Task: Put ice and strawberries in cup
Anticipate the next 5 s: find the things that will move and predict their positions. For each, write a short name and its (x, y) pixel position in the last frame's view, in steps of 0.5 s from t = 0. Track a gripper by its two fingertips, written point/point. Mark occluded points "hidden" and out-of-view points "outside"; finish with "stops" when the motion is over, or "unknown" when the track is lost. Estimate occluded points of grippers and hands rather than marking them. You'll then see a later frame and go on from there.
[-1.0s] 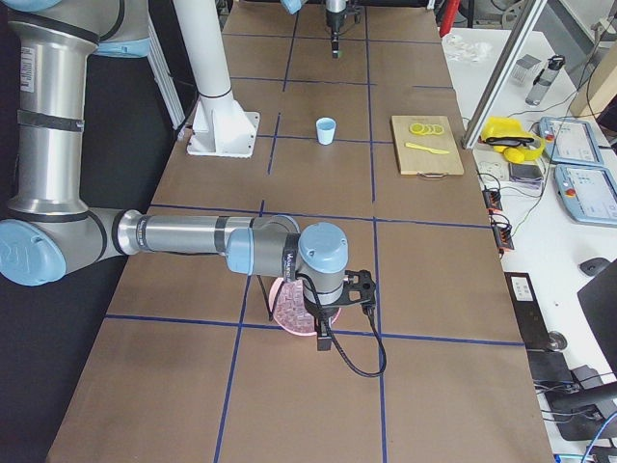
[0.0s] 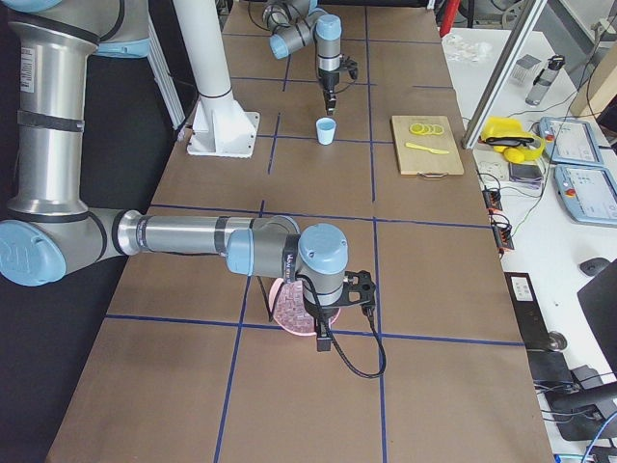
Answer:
small strawberry: (331, 111) (329, 119) (327, 127) stops
right gripper: (330, 114)/(331, 109) (329, 116)/(329, 110) (328, 116)/(328, 109) (338, 75)/(338, 69) (348, 34)/(348, 30) outside outside outside outside outside outside

